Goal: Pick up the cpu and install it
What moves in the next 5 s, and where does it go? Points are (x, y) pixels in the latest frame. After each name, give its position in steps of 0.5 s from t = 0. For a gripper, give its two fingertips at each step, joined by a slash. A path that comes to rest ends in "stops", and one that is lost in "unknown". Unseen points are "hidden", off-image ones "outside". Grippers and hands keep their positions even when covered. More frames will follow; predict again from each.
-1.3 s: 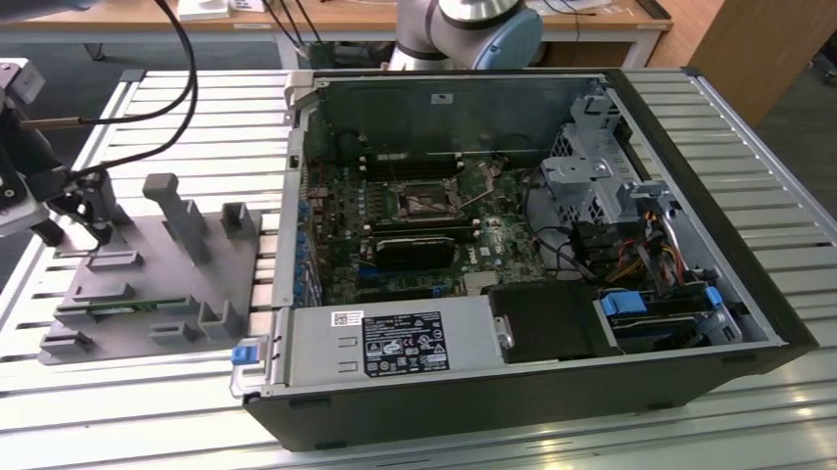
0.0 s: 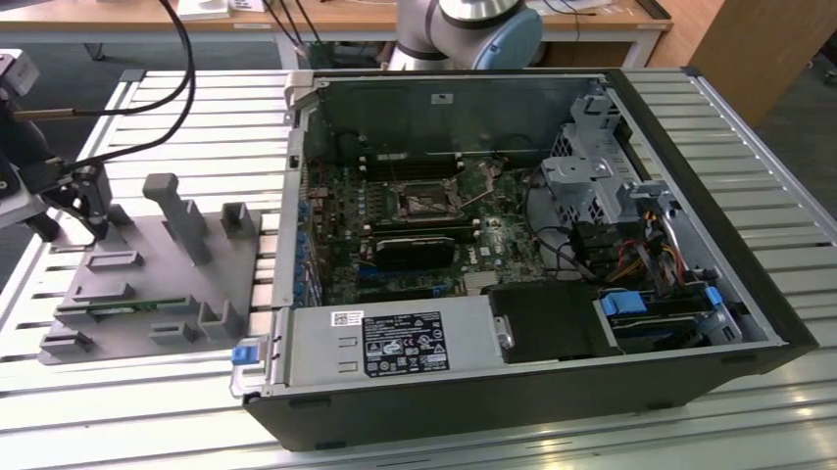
silver cpu chip: (73, 232) (72, 232) (71, 231) (70, 230) (69, 228) (68, 226) (67, 224) (66, 222) (65, 219) stops
gripper: (102, 244)/(60, 247) (102, 243)/(59, 246) (101, 242)/(58, 245) (101, 242)/(57, 244) (99, 241)/(56, 243) (98, 239)/(55, 241) (97, 237)/(53, 239) (96, 235)/(52, 237) (95, 233)/(52, 235) stops

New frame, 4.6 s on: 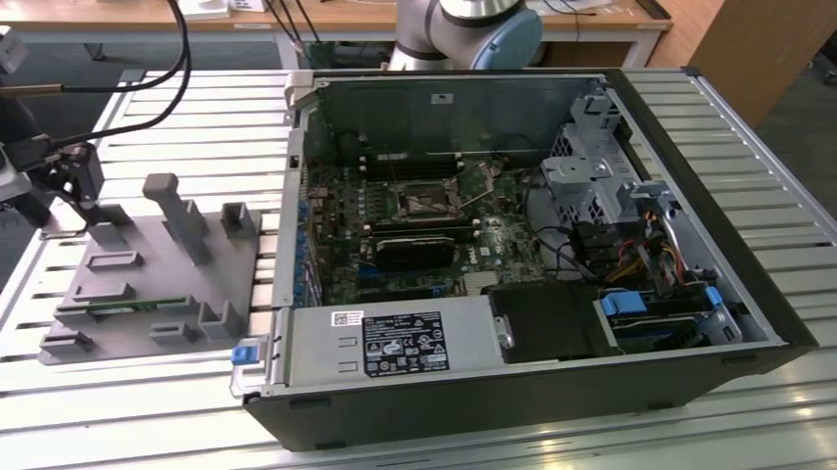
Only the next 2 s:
silver cpu chip: (64, 217) (62, 214) (59, 210) (51, 201) (46, 196)
gripper: (94, 231)/(51, 233) (93, 228)/(49, 230) (88, 221)/(43, 223) (82, 212)/(36, 215) (78, 205)/(31, 207)

